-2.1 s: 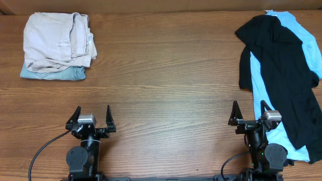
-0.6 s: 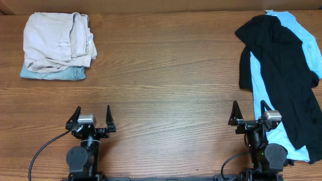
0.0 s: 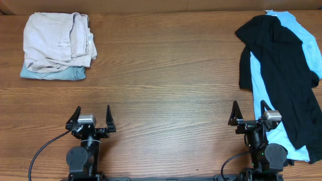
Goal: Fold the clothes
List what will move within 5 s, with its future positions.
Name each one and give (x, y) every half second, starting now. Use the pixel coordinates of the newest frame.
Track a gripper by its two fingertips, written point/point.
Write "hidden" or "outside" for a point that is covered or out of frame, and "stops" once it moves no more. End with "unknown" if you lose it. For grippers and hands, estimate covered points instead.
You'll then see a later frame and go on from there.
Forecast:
black t-shirt: (285, 78) (285, 78) (285, 78) (285, 78) (285, 78) (285, 78) (285, 78) (285, 78) (285, 78) (259, 79) (228, 80)
robot's left gripper: (81, 107)/(108, 106) (81, 106)/(109, 105) (82, 102)/(110, 102) (82, 75)/(111, 78) (83, 48)/(111, 50) (97, 63)/(120, 63) (98, 64)/(121, 64) (98, 62)/(121, 61) (98, 62)/(121, 61) (98, 60)/(121, 60) (94, 51)/(117, 51)
robot's right gripper: (234, 103)/(261, 103) (232, 104)/(259, 102) (232, 103)/(259, 100) (240, 89)/(270, 87) (241, 50)/(269, 53) (249, 15)/(277, 19) (262, 36)/(287, 42) (260, 47)/(279, 51) (267, 56)/(277, 58) (270, 60)/(270, 60) (249, 43)/(249, 43)

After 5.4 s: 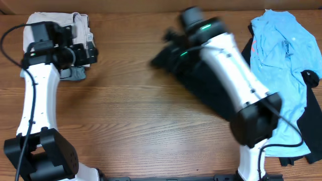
black t-shirt: (206, 81) (175, 89) (150, 96) (150, 96) (150, 95) (150, 90) (150, 86) stops
robot's left gripper: (74, 56)/(97, 52) (65, 62)/(89, 57) (108, 55)/(131, 61) (115, 62)/(136, 69) (117, 64)/(133, 70) (125, 54)/(125, 54) (120, 27)/(120, 27) (110, 18)/(135, 23) (114, 43)/(132, 48) (124, 58)/(135, 65) (125, 62)/(134, 70)
robot's right gripper: (168, 72)/(168, 72) (152, 84)/(164, 79) (199, 54)/(215, 56) (202, 53)/(219, 55) (201, 55)/(217, 57) (202, 53)/(216, 55) (204, 57)/(216, 60) (206, 52)/(221, 54) (213, 53)/(228, 56) (213, 55)/(228, 59) (213, 56)/(228, 59)

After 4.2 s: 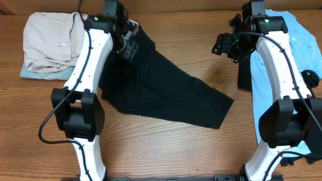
black t-shirt: (150, 85) (150, 85) (150, 85) (150, 85) (150, 85) (145, 79) (142, 75) (140, 72) (135, 66) (135, 65) (141, 62)
robot's left gripper: (121, 51)/(134, 57) (125, 58)/(135, 66) (123, 62)/(132, 70) (118, 61)/(127, 68) (123, 67)/(124, 67) (118, 38)/(118, 38) (117, 27)/(117, 27) (116, 15)/(117, 15) (128, 4)/(128, 4) (128, 4)/(128, 4) outside
robot's right gripper: (213, 54)/(228, 57) (213, 55)/(228, 59) (213, 56)/(228, 59) (213, 56)/(228, 60) (213, 56)/(228, 60) (213, 59)/(228, 63) (200, 68)/(215, 70) (168, 77)/(182, 74) (143, 71)/(158, 65) (152, 54)/(168, 52) (195, 55)/(210, 57)

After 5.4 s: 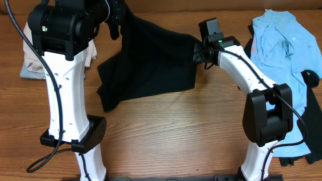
black t-shirt: (146, 60) (163, 45) (180, 29) (175, 25) (173, 34) (171, 43) (173, 52) (161, 89) (163, 83) stops
robot's left gripper: outside outside outside outside outside outside outside (17, 8)/(17, 8) (83, 17)/(83, 17) (106, 13)/(106, 13) (109, 26)/(109, 26)
robot's right gripper: (198, 55)/(204, 56) (204, 55)/(204, 55) (275, 11)/(276, 11) (305, 40)/(305, 40) (303, 41)/(303, 41) (274, 25)/(274, 25) (299, 60)/(299, 60) (285, 72)/(285, 72) (248, 59)/(249, 59) (240, 36)/(241, 36) (236, 48)/(236, 48)

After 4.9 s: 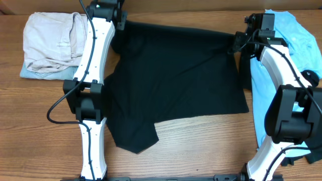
black t-shirt: (166, 80) (164, 89) (164, 90) (164, 90) (164, 90) (165, 90) (168, 90) stops
robot's left gripper: (108, 20)/(108, 20) (110, 46)/(110, 46) (109, 59)/(114, 61) (106, 61)/(120, 65) (106, 60)/(121, 65) (106, 60)/(122, 65) (106, 60)/(122, 64) (104, 60)/(121, 65) (104, 60)/(121, 65) (105, 60)/(120, 65) (96, 60)/(112, 64)
robot's right gripper: (237, 44)/(237, 44) (235, 59)/(237, 59) (233, 70)/(243, 73) (229, 68)/(239, 71) (222, 80)/(231, 83) (227, 78)/(227, 78) (242, 75)/(242, 75) (235, 71)/(243, 73) (231, 66)/(238, 68) (234, 70)/(234, 70) (241, 79)/(241, 79)

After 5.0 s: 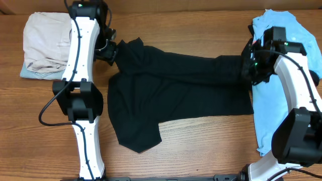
robot's left gripper: (96, 60)/(112, 64) (90, 54)/(108, 56) (102, 67)/(119, 65) (107, 66)/(120, 60) (112, 64)/(120, 60) (119, 61)/(120, 61) (93, 36)/(93, 36) (78, 5)/(78, 5) (119, 50)/(133, 52) (118, 64)/(131, 65) (119, 69)/(131, 69)
robot's right gripper: (241, 79)/(241, 79) (238, 85)/(238, 85) (238, 85)/(238, 85) (238, 85)/(238, 85) (238, 84)/(238, 84) (238, 84)/(238, 84) (241, 71)/(241, 71) (249, 49)/(249, 49) (249, 51)/(249, 51) stops

